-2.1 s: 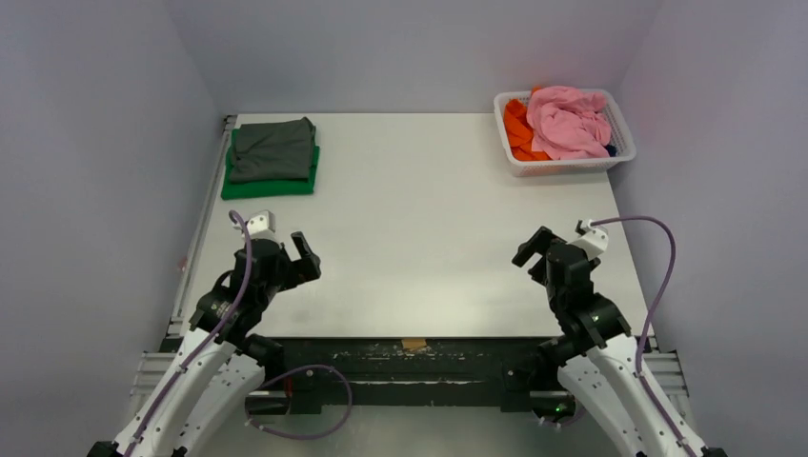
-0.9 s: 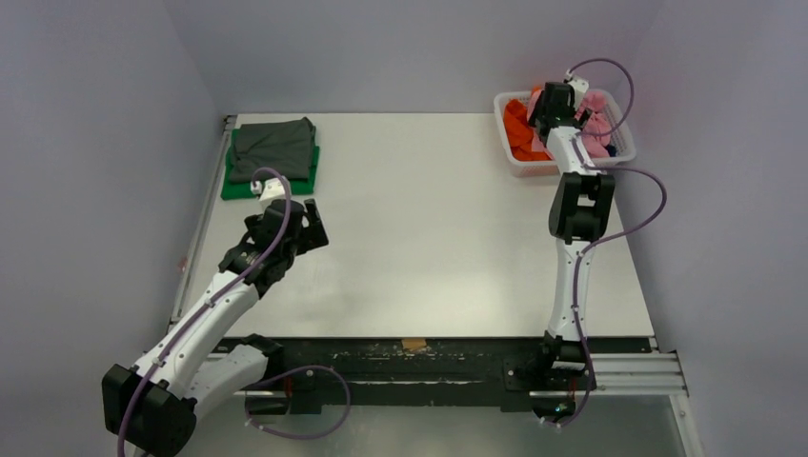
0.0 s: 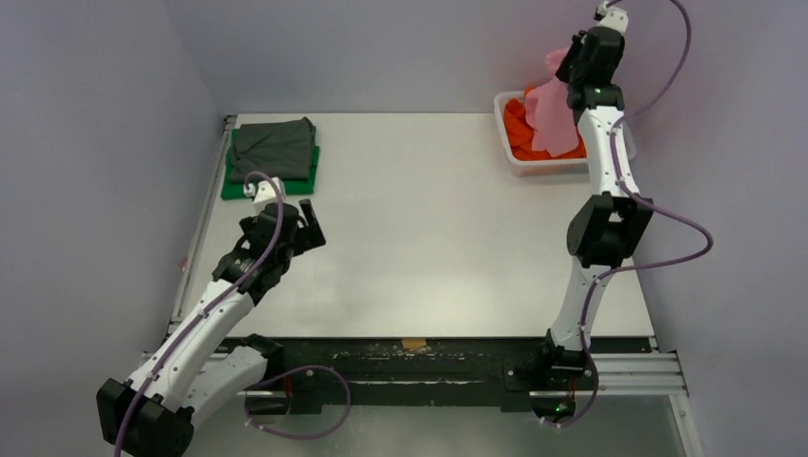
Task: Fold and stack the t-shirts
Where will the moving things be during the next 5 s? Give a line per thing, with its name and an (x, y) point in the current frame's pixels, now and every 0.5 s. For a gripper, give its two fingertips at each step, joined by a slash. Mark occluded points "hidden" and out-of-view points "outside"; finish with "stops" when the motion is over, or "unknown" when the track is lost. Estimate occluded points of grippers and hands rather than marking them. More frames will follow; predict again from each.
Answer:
pink t-shirt: (557, 107) (426, 128) (365, 207) (401, 237) (401, 237) (401, 237) (401, 235) (401, 229) (401, 234) (393, 230) (397, 169)
robot's left gripper: (278, 239)/(315, 227) (279, 252)/(313, 239) (281, 271)/(313, 256) (315, 297)/(345, 285) (343, 307)/(362, 302) (351, 294)/(363, 290) (358, 278)/(358, 278) (323, 263)/(323, 263) (228, 205)/(228, 205) (243, 134)/(243, 134) (216, 71)/(216, 71)
robot's right gripper: (565, 57)/(566, 58) (380, 74)/(382, 73) (431, 202)/(461, 199) (463, 233)/(495, 236) (442, 279)/(465, 275) (444, 282)/(464, 279) (456, 276)/(457, 276) (483, 242)/(483, 242) (542, 170)/(542, 170) (517, 130)/(517, 130) (549, 48)/(549, 48)

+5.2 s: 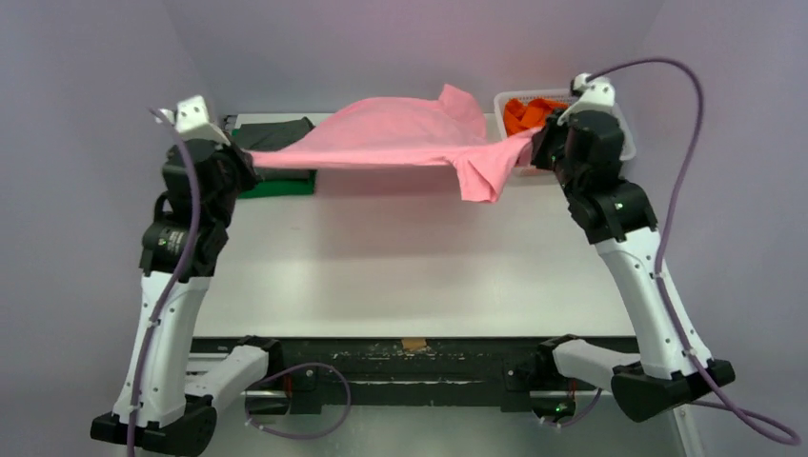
pink t-shirt: (399, 139) (407, 200) (409, 208) (409, 208) (418, 222) (419, 226) stops
robot's left gripper: (250, 153)/(250, 153) (277, 267)/(309, 251) (307, 256)/(337, 241) (312, 265)/(343, 251) (308, 265)/(338, 250) (305, 264)/(335, 248) (305, 268)/(335, 252) (303, 271)/(333, 254) (300, 272)/(331, 256) (295, 265)/(326, 248) (318, 219)/(349, 205)
robot's right gripper: (535, 134)/(535, 134) (516, 241)/(550, 248) (458, 267)/(479, 266) (470, 279)/(473, 279) (498, 307)/(505, 310) (483, 288)/(513, 298) (458, 296)/(475, 297) (484, 309)/(491, 310) (506, 315)/(507, 316) (511, 300)/(532, 322) (476, 229)/(507, 243)

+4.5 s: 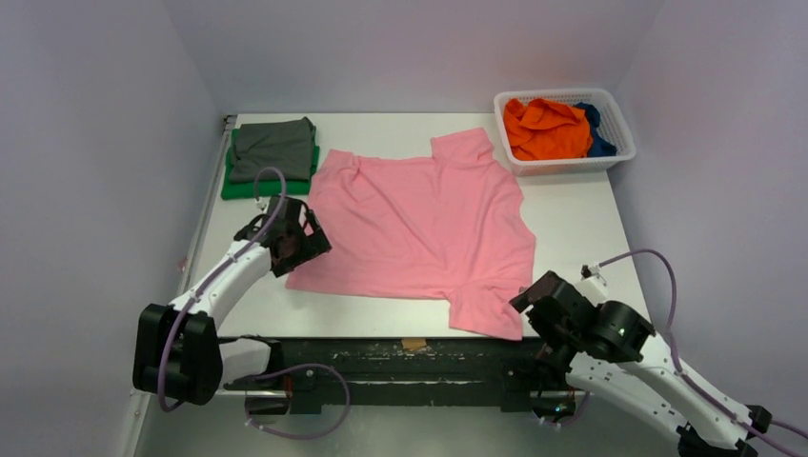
robot's left gripper: (295, 267)/(326, 250) (316, 223)/(346, 208) (321, 239)/(350, 225) (311, 265)/(341, 249) (287, 264)/(318, 244) (290, 289)/(303, 277) (291, 291)/(299, 285) (300, 283)/(300, 283) (297, 291)/(297, 291) (297, 294)/(297, 294) (295, 301)/(295, 301)
robot's right gripper: (513, 303)/(531, 322) (478, 237)/(510, 252) (464, 198)/(489, 206) (465, 182)/(489, 192) (478, 194)/(505, 205) (489, 223)/(516, 235) (489, 222)/(517, 235) (495, 222)/(523, 234) (488, 295)/(509, 300) (490, 320)/(500, 322) (505, 326)/(505, 326)

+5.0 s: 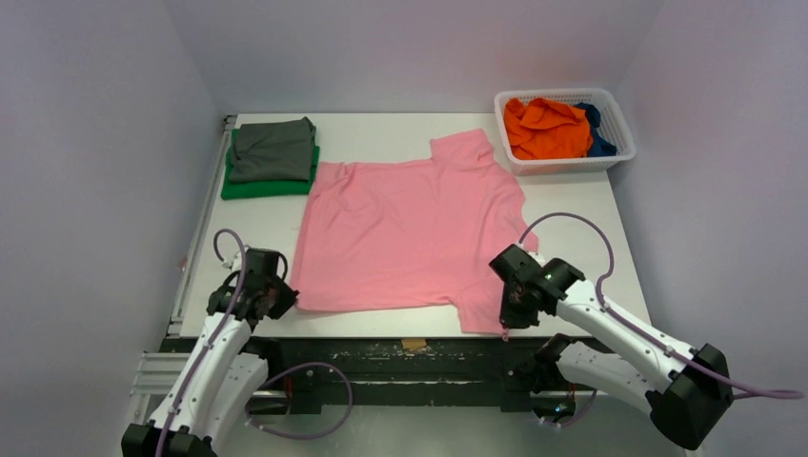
pink t-shirt: (418, 235) (420, 240) (419, 223) (418, 214) (418, 212) (418, 212) (413, 208) (413, 208) (414, 209) (427, 226) (428, 251)
robot's left gripper: (295, 301)/(295, 301) (299, 305)/(299, 305) (301, 260)/(301, 260) (299, 233)/(299, 233) (286, 230)/(312, 206) (298, 262)/(326, 240) (298, 257)/(325, 235) (305, 243)/(333, 223) (325, 242)/(353, 224) (329, 264)/(358, 249) (335, 306)/(365, 291)
robot's right gripper: (505, 325)/(505, 325) (503, 324)/(503, 324) (503, 258)/(503, 258) (501, 222)/(501, 222) (492, 190)/(513, 199) (467, 220)/(486, 227) (449, 177)/(468, 183) (469, 183)/(490, 189) (476, 224)/(497, 230) (487, 255)/(509, 264) (497, 282)/(519, 293)

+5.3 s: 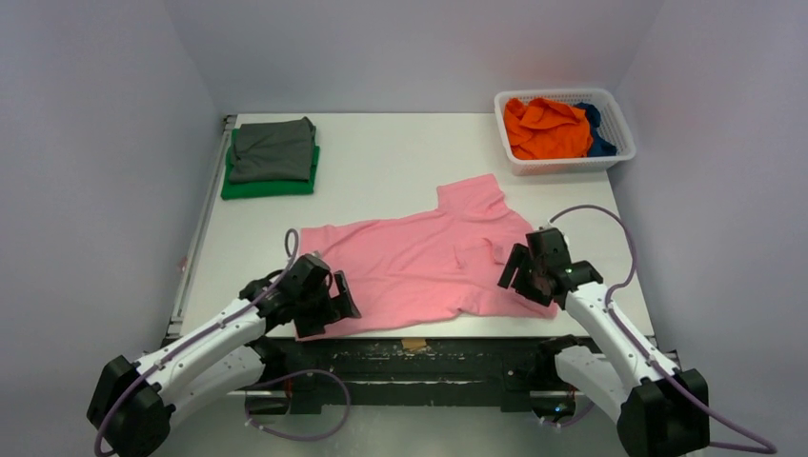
pink t-shirt: (428, 265) (428, 266) (428, 266) (428, 266) (428, 266) (428, 266) (438, 262) (448, 262) (459, 264) stops
robot's left gripper: (327, 329)/(359, 314) (305, 282)/(337, 265) (295, 253)/(325, 234) (294, 229)/(317, 214) (297, 235)/(317, 223) (303, 235)/(323, 222) (308, 233)/(328, 220) (322, 227)/(342, 216) (329, 228)/(346, 218) (344, 225)/(347, 223) (340, 227)/(340, 227)
robot's right gripper: (500, 283)/(523, 293) (471, 260)/(492, 267) (487, 215)/(508, 223) (496, 199)/(518, 207) (489, 203)/(512, 210) (471, 246)/(490, 253) (498, 236)/(515, 248) (513, 244)/(531, 257) (524, 249)/(542, 264) (525, 252)/(543, 266) (529, 232)/(549, 244)

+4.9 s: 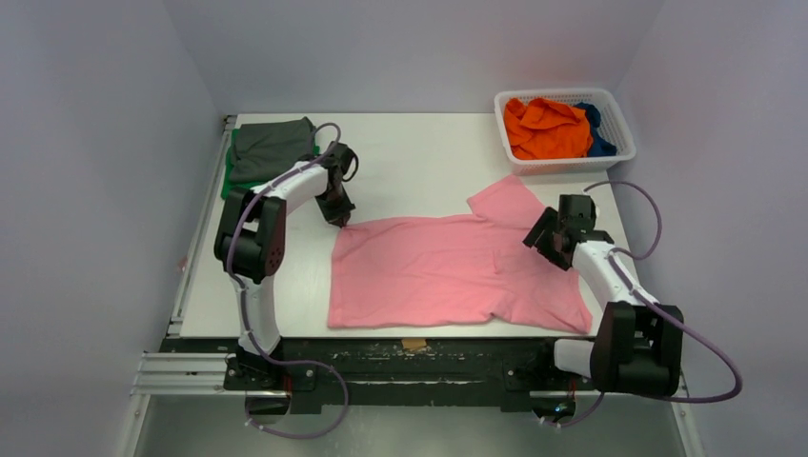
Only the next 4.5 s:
pink t-shirt: (460, 264) (457, 264) (456, 261) (456, 262) (455, 264) (454, 265) (453, 266) (451, 276) (448, 283) (448, 283)
robot's left gripper: (343, 225)/(343, 225) (333, 223)/(333, 223) (336, 212)/(336, 212) (335, 214)/(335, 214) (335, 213)/(335, 213) (337, 216)/(337, 216) (336, 224)/(336, 224) (331, 241)/(331, 241) (329, 262)/(329, 262) (301, 272)/(332, 256)
robot's right gripper: (528, 243)/(548, 256) (498, 176)/(518, 182) (497, 173)/(516, 177) (499, 180)/(514, 184) (502, 183)/(502, 183) (499, 187)/(499, 187) (501, 194)/(501, 194) (520, 225)/(520, 225) (539, 263)/(539, 264) (542, 254)/(562, 276)

